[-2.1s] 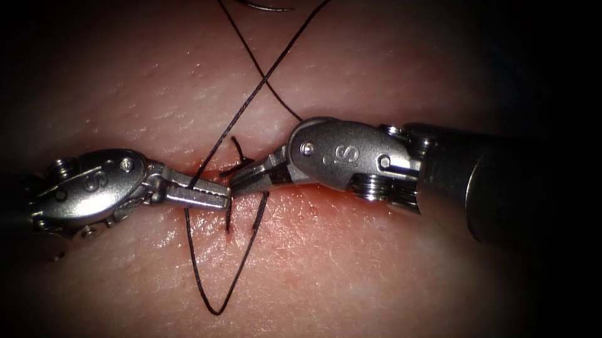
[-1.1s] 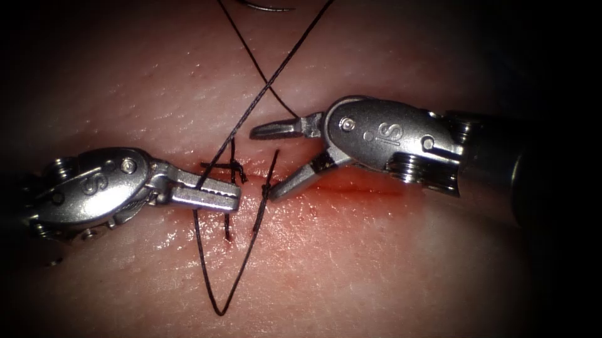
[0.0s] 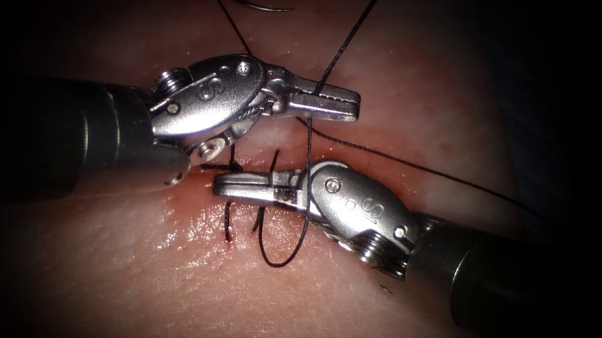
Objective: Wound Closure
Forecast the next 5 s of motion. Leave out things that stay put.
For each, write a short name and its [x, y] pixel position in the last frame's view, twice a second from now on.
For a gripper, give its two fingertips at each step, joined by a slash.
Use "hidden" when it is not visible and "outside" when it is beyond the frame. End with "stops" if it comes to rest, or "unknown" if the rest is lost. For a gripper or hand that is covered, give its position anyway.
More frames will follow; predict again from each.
black suture thread: [309, 131] [292, 129] [282, 125] [278, 121] [272, 118] [270, 116] [274, 116] [278, 118] [281, 120] [285, 122] [293, 125]
left gripper: [359, 98]/[357, 114] [332, 105]/[330, 120] [315, 119]/[312, 133] [298, 132]/[295, 146] [271, 151]/[268, 165] [259, 174]/[255, 188] [260, 195]/[255, 208] [266, 205]/[261, 219] [273, 206]/[269, 221] [275, 211]/[270, 226] [284, 210]/[279, 225]
right gripper: [215, 179]/[214, 190] [220, 179]/[217, 190] [242, 164]/[237, 177] [252, 152]/[245, 163] [260, 145]/[252, 153] [260, 145]/[251, 152] [276, 149]/[246, 158] [296, 169]/[252, 173] [301, 197]/[266, 191] [307, 200]/[277, 193] [320, 191]/[294, 183]

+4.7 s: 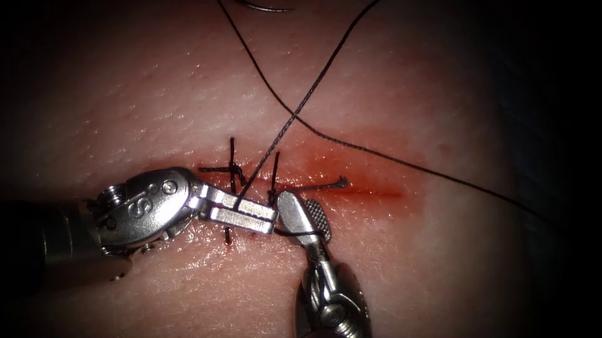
black suture thread: [289, 124] [296, 126] [297, 127] [296, 127] [292, 124] [276, 116] [273, 110] [274, 109] [277, 110] stops
left gripper: [277, 213]/[272, 228] [288, 208]/[284, 223] [291, 207]/[287, 222] [290, 207]/[285, 222] [286, 204]/[281, 219] [267, 158]/[262, 172] [281, 95]/[277, 109] [288, 57]/[285, 69] [293, 27]/[290, 37] [297, 7]/[295, 14] [314, 0]/[312, 2]
right gripper: [311, 201]/[283, 193] [326, 184]/[302, 175] [326, 171]/[306, 159] [322, 162]/[313, 154] [304, 161]/[299, 155] [278, 171]/[273, 168] [273, 180]/[267, 182] [268, 183]/[263, 188] [262, 193]/[257, 200] [251, 207]/[245, 215] [249, 204]/[242, 214]

